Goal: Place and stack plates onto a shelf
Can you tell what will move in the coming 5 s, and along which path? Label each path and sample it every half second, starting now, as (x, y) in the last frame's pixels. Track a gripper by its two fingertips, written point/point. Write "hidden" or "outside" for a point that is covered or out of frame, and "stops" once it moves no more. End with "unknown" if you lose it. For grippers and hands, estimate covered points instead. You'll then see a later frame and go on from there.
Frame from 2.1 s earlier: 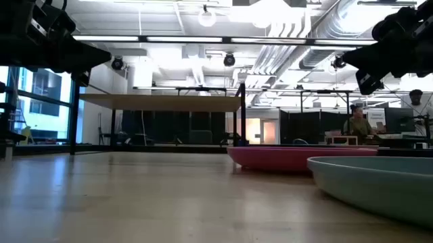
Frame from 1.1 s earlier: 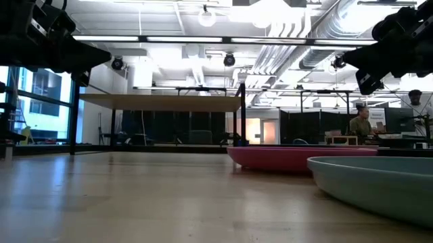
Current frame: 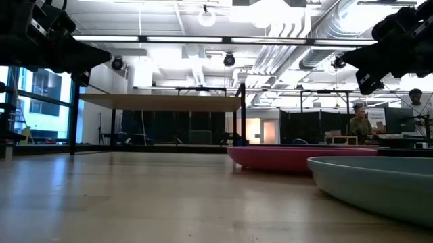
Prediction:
orange plate: (338, 152) (338, 152) (338, 152) (338, 152) (338, 152) (338, 152) (338, 152) (338, 152) (338, 151) (336, 150) (323, 114)
robot's right gripper: (344, 60)/(344, 60) (344, 60)/(344, 60) (344, 60)/(344, 60) (340, 57)/(340, 57) (337, 28)/(337, 29) (308, 67)/(311, 69) (351, 125)/(375, 127) (356, 142)/(377, 151) (369, 151)/(378, 154) (375, 151)/(375, 151) (360, 111)/(360, 111)

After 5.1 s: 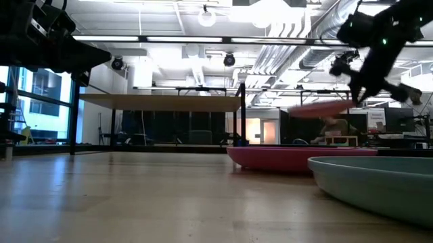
orange plate: (321, 109) (262, 57) (209, 64) (200, 81) (202, 89) stops
robot's left gripper: (112, 58)/(112, 58) (112, 58)/(112, 58) (112, 58)/(112, 58) (112, 58)/(112, 58) (112, 58)/(112, 58) (112, 58)/(112, 58) (112, 58)/(112, 58) (112, 58)/(112, 58) (112, 58)/(112, 58) (112, 58)/(112, 58) (112, 25)/(112, 25)
robot's right gripper: (356, 104)/(356, 104) (290, 50)/(290, 50) (231, 66)/(231, 66) (229, 90)/(229, 90) (234, 92)/(234, 92) (234, 80)/(243, 84) (287, 55)/(295, 62) (301, 23)/(305, 37) (297, 26)/(300, 39) (296, 26)/(297, 40) (297, 18)/(298, 35)

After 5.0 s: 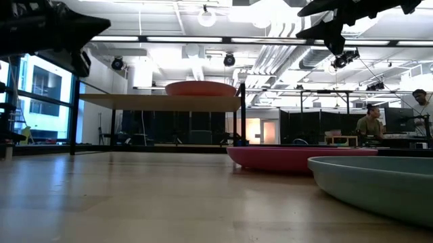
pale green plate: (406, 188) (406, 188) (406, 188) (406, 188) (406, 188) (406, 188) (406, 188) (406, 188) (407, 188) (408, 187) (425, 151)
robot's left gripper: (112, 24)/(112, 24) (109, 1)/(109, 1) outside outside (150, 4)/outside outside outside outside (137, 1)/outside (136, 3)/outside (136, 4)/outside
robot's right gripper: (297, 18)/(297, 35) outside/(291, 17) outside/(290, 2) outside outside outside outside/(288, 7) outside/(367, 34) outside outside outside

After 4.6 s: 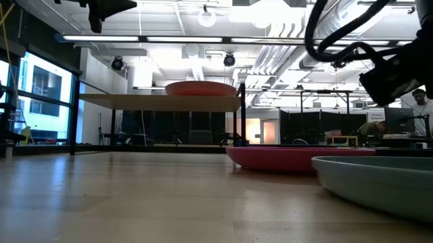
pale green plate: (409, 186) (429, 142) (260, 10) (204, 36) (147, 62) (126, 80) (128, 87) stops
robot's left gripper: (136, 5)/outside (137, 3)/outside outside outside outside outside outside outside (127, 12)/outside (133, 49)/(131, 35) (124, 83)/(125, 82)
robot's right gripper: outside outside (291, 48)/(291, 48) (187, 40)/(187, 40) (160, 71)/(160, 71) (164, 83)/(164, 83) (162, 81)/(169, 86) (179, 61)/(189, 70) (228, 48)/(235, 52) (258, 24)/(266, 38) (277, 11)/(284, 26)

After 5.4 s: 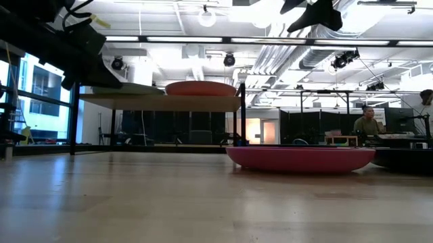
robot's left gripper: (120, 85)/(120, 85) (119, 84)/(119, 84) (121, 81)/(121, 81) (141, 32)/(141, 32) outside outside outside outside outside outside outside
robot's right gripper: (282, 17)/(289, 31) (282, 17)/(289, 31) (282, 17)/(289, 31) (282, 15)/(288, 29) (286, 9)/(291, 24) (291, 1)/(295, 17) (292, 2)/(295, 17) (292, 2)/(295, 17) (292, 0)/(295, 16) outside/(307, 20) outside

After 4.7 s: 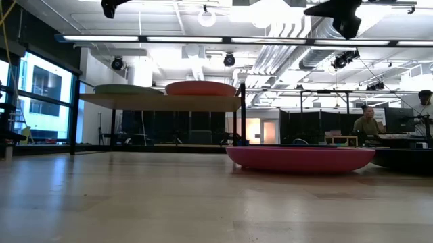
beige plate: hidden hidden hidden hidden hidden hidden hidden hidden (248, 16) (161, 42) (139, 55)
robot's right gripper: outside/(306, 12) outside/(312, 5) outside outside outside outside outside outside (259, 37)/(259, 37) (196, 60)/(196, 60) (160, 73)/(160, 73)

